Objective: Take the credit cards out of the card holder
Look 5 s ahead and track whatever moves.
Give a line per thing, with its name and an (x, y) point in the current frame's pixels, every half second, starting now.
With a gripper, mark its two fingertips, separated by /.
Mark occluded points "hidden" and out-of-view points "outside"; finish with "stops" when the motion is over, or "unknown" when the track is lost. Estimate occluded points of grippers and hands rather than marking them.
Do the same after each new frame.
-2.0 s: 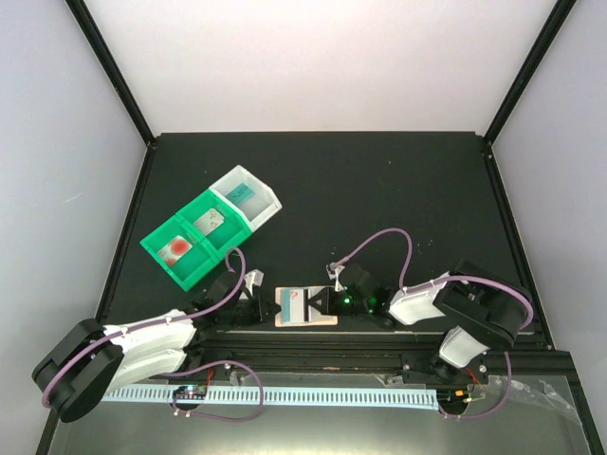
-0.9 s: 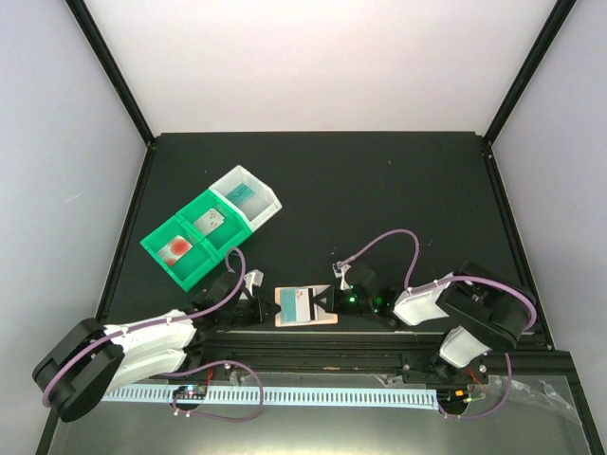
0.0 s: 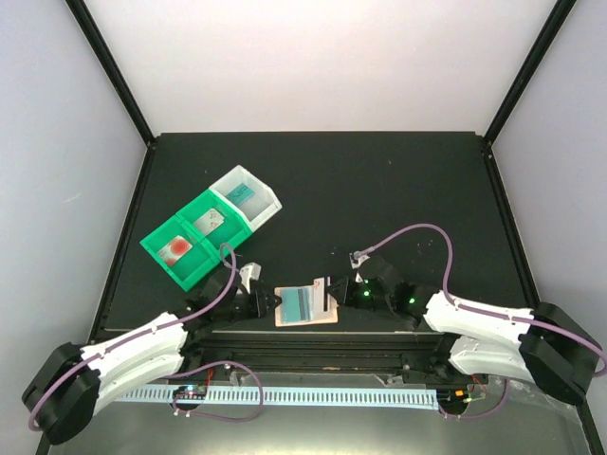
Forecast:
white card with black stripe: (322, 295) (325, 284) (311, 292) (303, 303) (303, 300) (300, 297) (298, 296) (296, 293) (281, 271) (256, 248) (222, 225)
robot's left gripper: (274, 301)/(281, 300) (275, 283)/(283, 287) (278, 280)/(285, 290) (286, 291)/(292, 305) (293, 298)/(299, 316) (291, 298)/(297, 311) (292, 299)/(295, 306) (289, 296)/(289, 298) (276, 280)/(277, 280) (245, 258)/(246, 259) (216, 235)/(217, 235)
robot's right gripper: (329, 289)/(329, 289) (334, 278)/(334, 278) (319, 287)/(319, 287) (315, 298)/(315, 298) (316, 293)/(316, 293) (315, 291)/(315, 291) (313, 290)/(313, 290) (312, 286)/(317, 298) (318, 274)/(336, 299) (315, 281)/(333, 293) (313, 291)/(329, 294)

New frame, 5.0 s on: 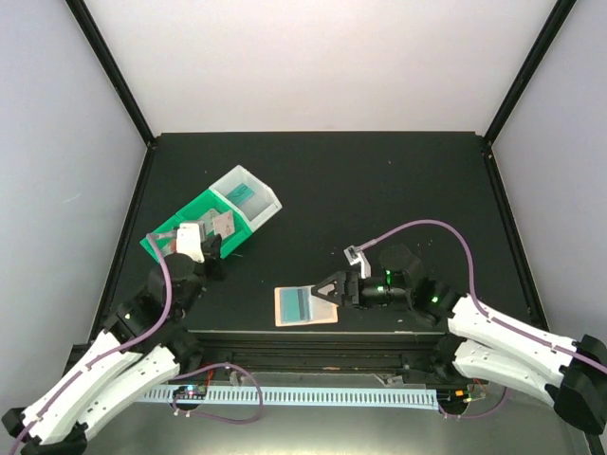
white card with black stripe: (223, 226) (216, 220) hidden hidden (211, 221) stops
robot's left gripper: (218, 236)/(219, 236) (214, 222)/(215, 222) (211, 219)/(212, 218) (206, 211)/(207, 210) (207, 210)/(208, 209) (206, 211)/(207, 210) (205, 216)/(208, 213) (203, 219)/(209, 214) (193, 215)/(205, 205) (181, 229)/(211, 208) (219, 246)/(242, 239)
robot's right gripper: (312, 291)/(328, 295) (317, 293)/(333, 294) (313, 293)/(331, 295) (307, 297)/(327, 300) (302, 294)/(322, 295) (296, 294)/(315, 294) (293, 292)/(313, 293) (296, 293)/(316, 294) (305, 294)/(326, 293) (320, 286)/(342, 283) (327, 283)/(349, 278)

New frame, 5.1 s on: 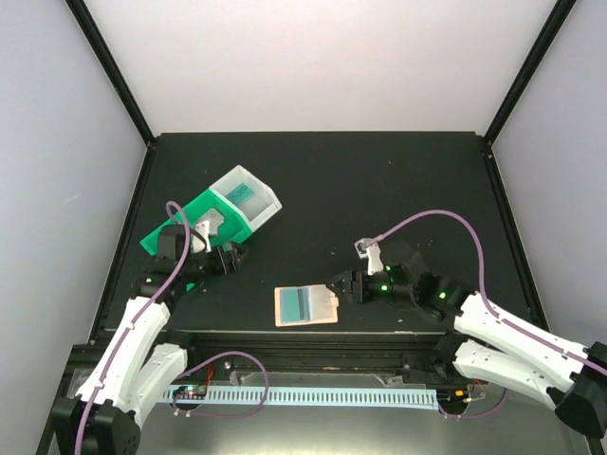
robot's left gripper: (230, 256)/(250, 250) (258, 287)/(274, 284) (262, 295)/(280, 291) (261, 295)/(279, 292) (263, 294)/(279, 290) (270, 295)/(284, 290) (274, 298)/(287, 291) (274, 307)/(289, 294) (276, 311)/(292, 296) stops
robot's right gripper: (327, 283)/(344, 281) (319, 292)/(325, 292) (309, 304)/(315, 304) (302, 307)/(306, 306) (304, 307)/(307, 307) (306, 308)/(306, 308) (302, 308)/(302, 308) stops

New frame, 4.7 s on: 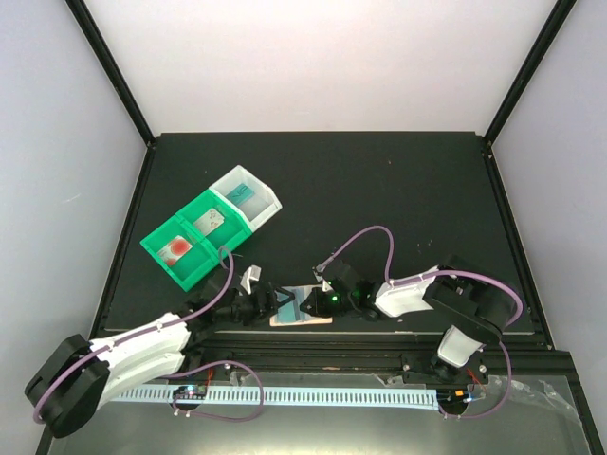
teal VIP card: (291, 305) (291, 305) (290, 307) (290, 307) (294, 308) (299, 309) (303, 308) (307, 307) (311, 305) (312, 304) (306, 305)
robot's left gripper: (277, 311)/(294, 296) (280, 311)/(297, 298) (280, 313)/(298, 303) (286, 309)/(303, 300) (291, 310)/(307, 302) (299, 307)/(315, 300) (310, 309)/(326, 303) (314, 308)/(329, 303) (301, 303)/(315, 299) (296, 308)/(311, 304) (291, 306)/(305, 301)
robot's right gripper: (301, 308)/(301, 308) (300, 308)/(300, 308) (300, 308)/(300, 308) (298, 309)/(299, 309) (302, 308)/(304, 309) (313, 302)/(319, 303) (328, 297)/(335, 297) (329, 298)/(334, 298) (332, 306)/(337, 306) (331, 303)/(337, 303) (323, 311)/(327, 311)

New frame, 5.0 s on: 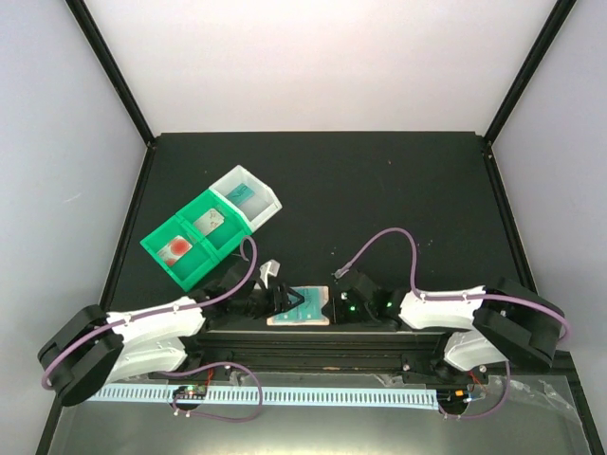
teal VIP card: (305, 305) (303, 305) (302, 305) (301, 305) (300, 305) (298, 304) (296, 304) (295, 303) (294, 302) (291, 298) (289, 296)
robot's left gripper: (291, 305)/(304, 300) (287, 311)/(299, 306) (287, 310)/(299, 306) (290, 310)/(300, 306) (293, 311)/(296, 309) (294, 309)/(294, 309) (291, 308)/(292, 307) (294, 307)/(294, 306) (288, 304)/(289, 304) (278, 299)/(279, 298) (280, 297)/(281, 297)
robot's right gripper: (322, 311)/(326, 311) (321, 313)/(324, 312) (314, 306)/(314, 306) (314, 310)/(314, 310) (314, 310)/(314, 310) (314, 310)/(314, 310) (314, 310)/(314, 310) (312, 309)/(312, 309) (312, 309)/(312, 309) (313, 310)/(314, 310) (310, 289)/(316, 286)

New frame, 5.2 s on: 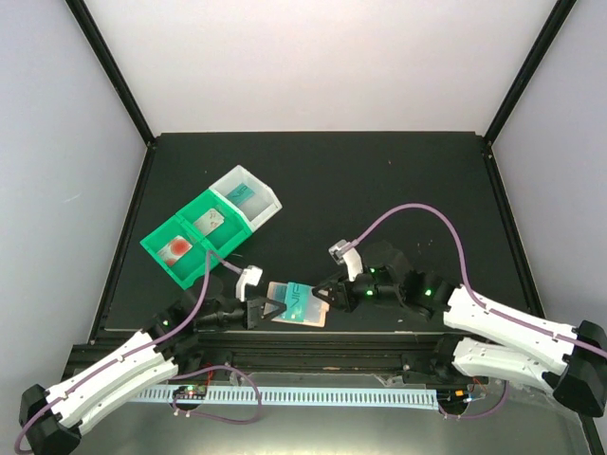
teal VIP card: (296, 302) (302, 316) (303, 317) (299, 307) (289, 283) (283, 270) (284, 270) (284, 268) (274, 251) (257, 223) (242, 199)
robot's left gripper: (285, 308)/(285, 308) (290, 318)/(290, 319) (290, 320)/(290, 320) (279, 303)/(285, 309) (266, 287)/(273, 292) (273, 284)/(274, 284) (273, 282)/(273, 282) (273, 283)/(273, 283) (265, 259)/(266, 259) (253, 230)/(254, 229) (240, 204)/(241, 203)
robot's right gripper: (313, 291)/(320, 286) (311, 301)/(318, 295) (310, 302)/(311, 301) (310, 298)/(310, 298) (298, 270)/(298, 270) (299, 261)/(299, 261) (300, 261)/(301, 261) (311, 268)/(321, 272) (333, 278)/(348, 277) (339, 287)/(357, 283) (342, 288)/(363, 282)

